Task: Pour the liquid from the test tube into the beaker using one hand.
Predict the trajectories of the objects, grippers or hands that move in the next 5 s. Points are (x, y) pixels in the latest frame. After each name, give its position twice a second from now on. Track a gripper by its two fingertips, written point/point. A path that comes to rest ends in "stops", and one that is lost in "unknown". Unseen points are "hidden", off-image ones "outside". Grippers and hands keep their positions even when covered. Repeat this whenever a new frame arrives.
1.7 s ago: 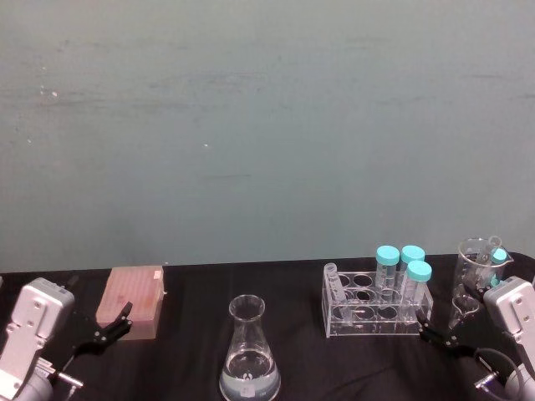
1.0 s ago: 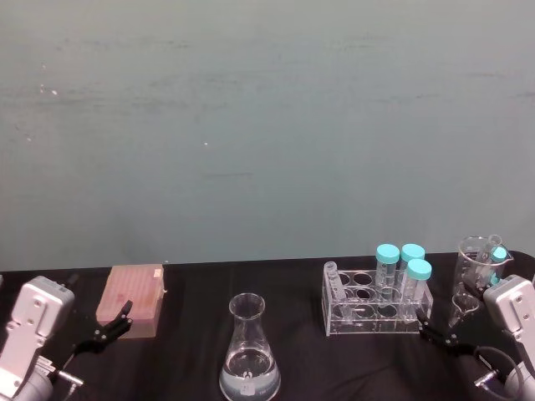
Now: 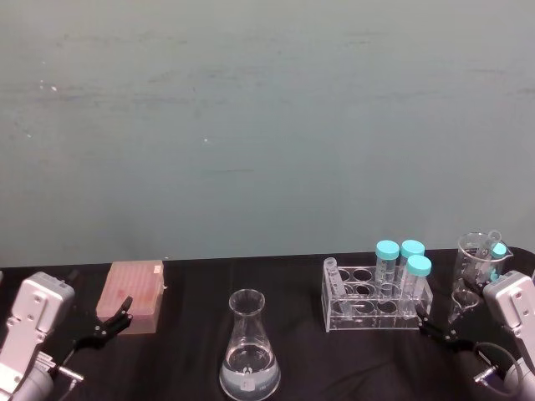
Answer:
right gripper: (418, 306)/(465, 280) (404, 290)/(449, 258) (390, 274)/(431, 238) (370, 261)/(406, 223) (351, 269)/(384, 229) (335, 282)/(365, 243) (326, 285)/(354, 248) (321, 285)/(349, 249) (316, 286)/(344, 249) (314, 288)/(341, 252) (315, 289)/(342, 254)

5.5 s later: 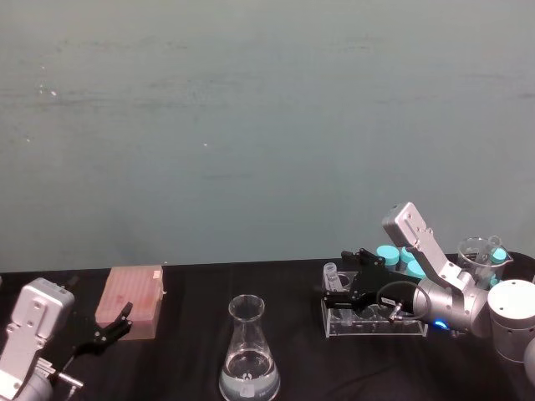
clear uncapped test tube: (339, 294) (339, 294) (339, 294) (341, 291) (342, 291) (338, 277) (329, 267) (320, 256) (309, 257) (298, 261) (287, 266)
right gripper: (316, 290)/(344, 255) (319, 287)/(339, 260) (323, 283)/(335, 265) (325, 279)/(335, 270) (326, 278)/(335, 269) (322, 264)/(332, 255) (312, 254)/(324, 245) (303, 245)/(316, 235) (290, 249)/(301, 238) (276, 257)/(285, 243) (262, 265)/(269, 249)

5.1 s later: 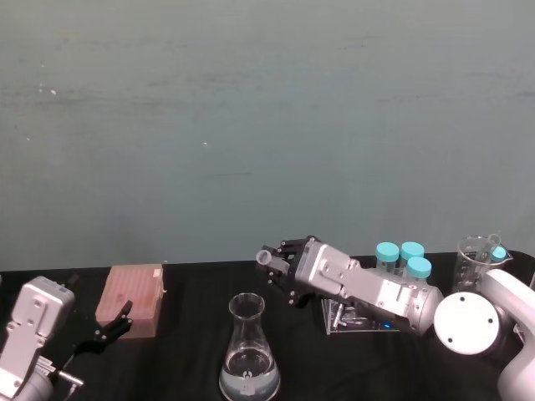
clear uncapped test tube: (285, 267) (280, 266) (275, 265) (269, 263) (269, 262) (270, 262) (272, 262) stops
right gripper: (259, 267)/(266, 250) (257, 271)/(261, 254) (254, 275)/(255, 259) (252, 275)/(249, 260) (254, 275)/(248, 260) (256, 276)/(250, 263) (258, 278)/(252, 264) (262, 275)/(254, 261) stops

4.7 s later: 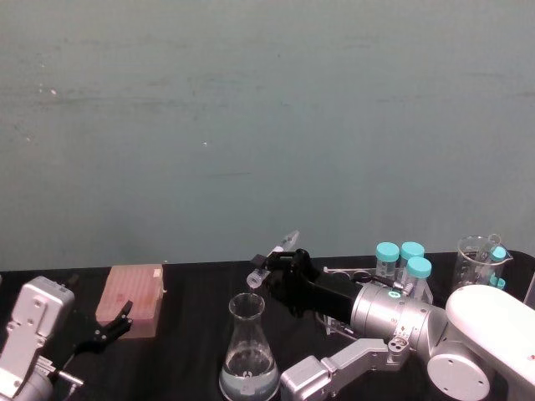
clear uncapped test tube: (273, 258) (273, 259) (273, 258) (273, 256) (273, 255) (272, 255) (278, 250) (294, 234) (310, 219) (324, 216) (340, 229)
right gripper: (261, 274)/(253, 261) (260, 275)/(252, 262) (261, 274)/(253, 262) (260, 272)/(252, 261) (260, 271)/(252, 261) (260, 271)/(251, 262) (264, 263)/(258, 253) (275, 241)/(275, 228) (286, 218)/(292, 202) (302, 206)/(315, 192) (324, 216)/(338, 207)

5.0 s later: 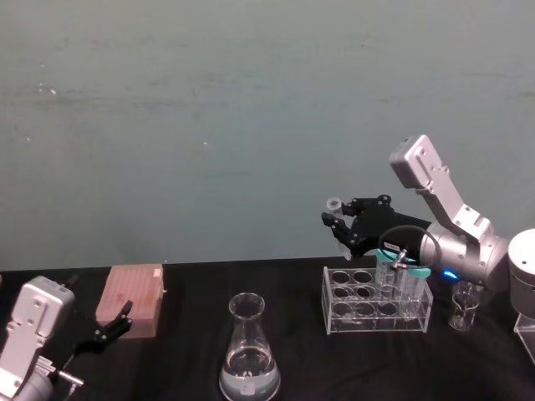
clear uncapped test tube: (340, 229) (343, 253) (341, 258) (339, 263) (337, 268) (337, 272) (339, 276) (340, 292) stops
right gripper: (324, 216)/(338, 207) (327, 241)/(339, 231) (325, 246)/(337, 237) (323, 251)/(335, 242) (321, 256)/(333, 247) (321, 260)/(333, 251) (321, 261)/(334, 250) (316, 266)/(336, 244) (312, 272)/(341, 239) stops

